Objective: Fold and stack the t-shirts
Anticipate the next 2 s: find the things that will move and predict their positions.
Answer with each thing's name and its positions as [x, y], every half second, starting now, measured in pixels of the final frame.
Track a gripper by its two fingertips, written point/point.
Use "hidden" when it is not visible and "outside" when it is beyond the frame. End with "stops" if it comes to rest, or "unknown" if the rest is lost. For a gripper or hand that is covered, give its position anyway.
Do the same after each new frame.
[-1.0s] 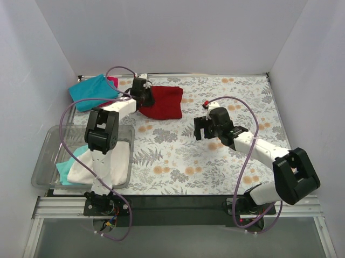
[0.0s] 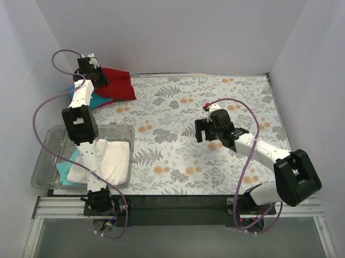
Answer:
dark red folded t-shirt: [114, 85] [100, 78] [96, 85] [95, 90] [95, 90]
robot's left gripper: [111, 81]/[112, 80] [94, 75]/[95, 73] [89, 85]/[89, 84] [82, 94]/[84, 78] [87, 99]/[89, 81]

